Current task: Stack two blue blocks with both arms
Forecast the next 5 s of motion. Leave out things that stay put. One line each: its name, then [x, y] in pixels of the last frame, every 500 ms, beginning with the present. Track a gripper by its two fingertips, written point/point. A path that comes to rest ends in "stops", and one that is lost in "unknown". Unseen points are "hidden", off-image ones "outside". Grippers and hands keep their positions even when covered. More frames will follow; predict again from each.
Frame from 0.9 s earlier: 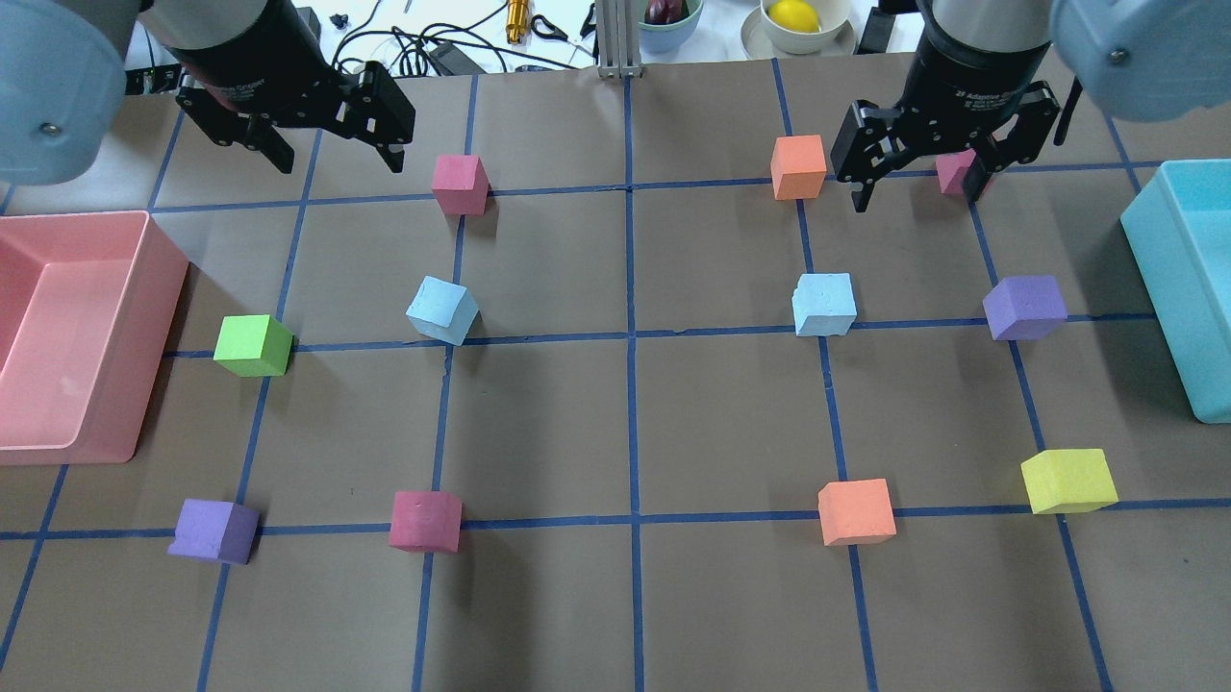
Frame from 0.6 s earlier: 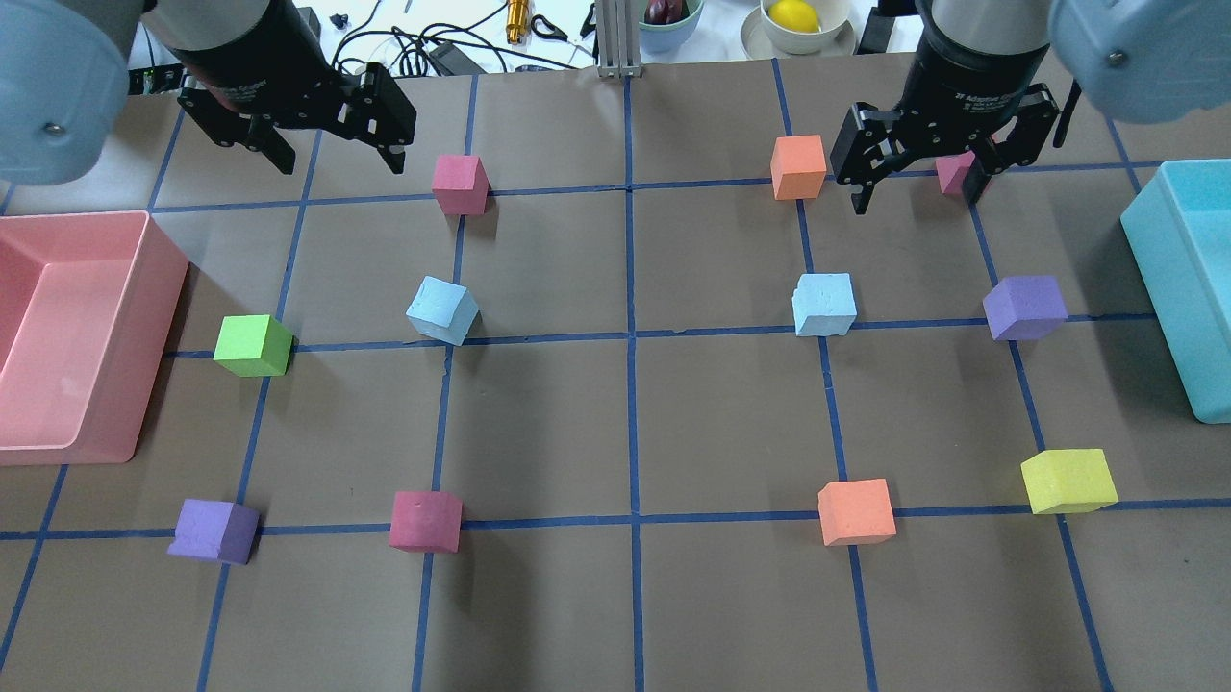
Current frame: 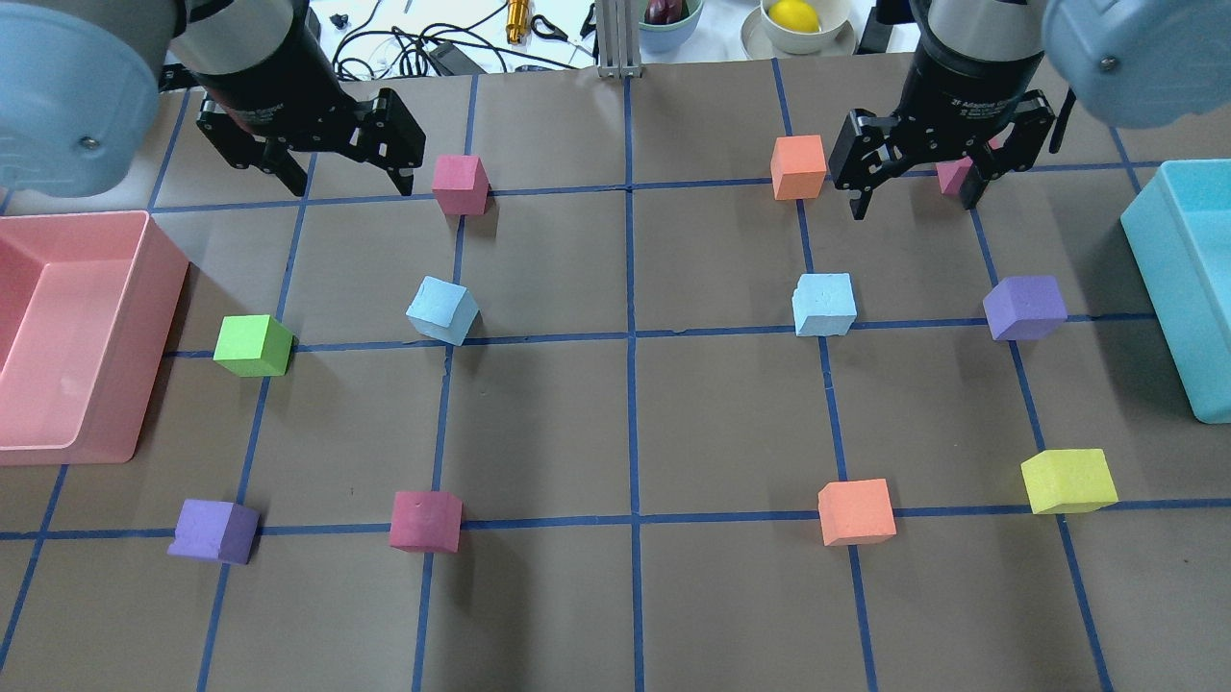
light blue block: [442, 309] [442, 309] [442, 309] [442, 309] [442, 309] [443, 311] [446, 296] [440, 283] [434, 269] [443, 263] [457, 261]
light blue block: [823, 304] [823, 304] [823, 304] [823, 304] [823, 304] [821, 300] [781, 275] [718, 297] [655, 319] [635, 325] [632, 326]
robot's left gripper: [309, 188]/[406, 188] [362, 250]/[445, 251] [398, 267]/[467, 279] [412, 273]/[474, 290] [415, 299]/[474, 319] [425, 314]/[467, 329] [429, 296]/[463, 307] [424, 279]/[460, 286] [419, 271]/[456, 277] [421, 264]/[459, 269] [427, 264]/[466, 267]
robot's right gripper: [861, 211]/[960, 202] [855, 228]/[952, 219] [833, 251]/[917, 244] [808, 269]/[880, 264] [800, 292]/[867, 288] [803, 295]/[853, 292] [758, 265]/[799, 268] [663, 285]/[704, 291] [630, 310]/[667, 314] [616, 319]/[653, 321] [609, 308]/[675, 308]

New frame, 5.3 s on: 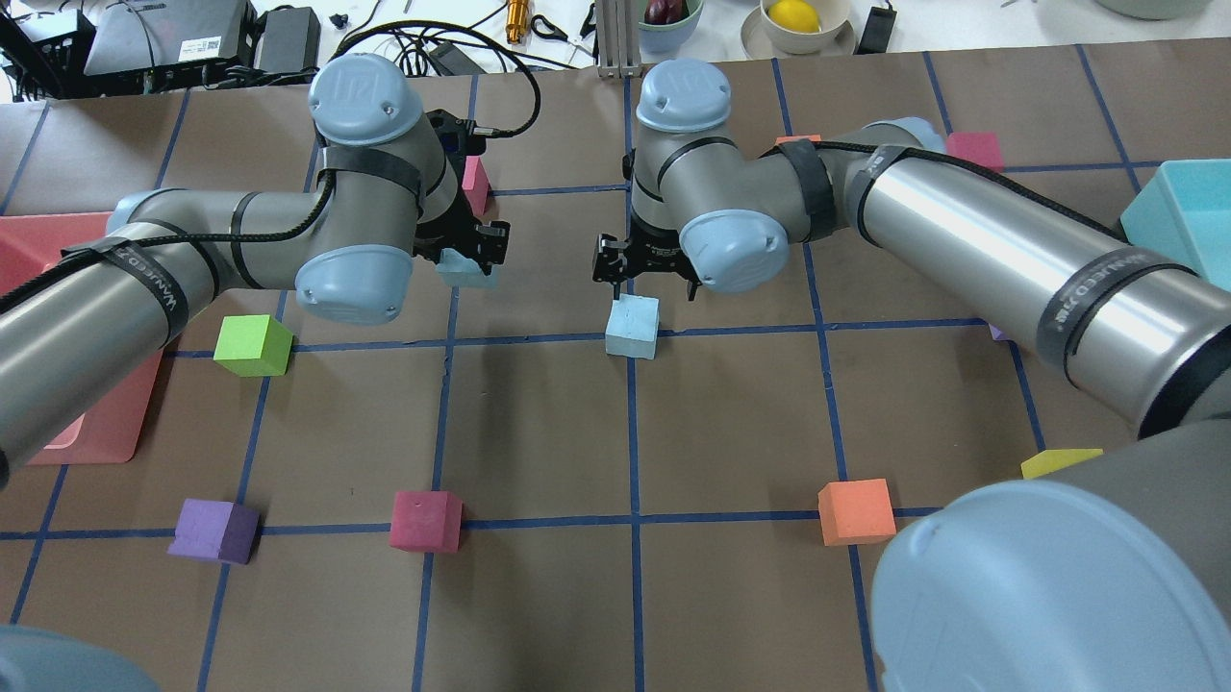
light blue block: [465, 259] [522, 276] [579, 293] [628, 307] [632, 303] [629, 308] [630, 309] [632, 303] stops
robot's left gripper: [447, 265]/[486, 268] [502, 282]/[542, 285] [574, 307]/[615, 309] [609, 309]/[651, 309] [614, 302]/[655, 303] [611, 307]/[652, 309] [611, 315]/[652, 316] [599, 301]/[665, 302] [547, 262]/[623, 260] [386, 212]/[472, 215] [261, 197]/[362, 202]
robot's right gripper: [625, 291]/[692, 293] [755, 221]/[832, 228] [837, 204]/[926, 215] [855, 196]/[950, 205] [853, 194]/[949, 200] [857, 204]/[954, 208] [862, 215]/[961, 219] stops

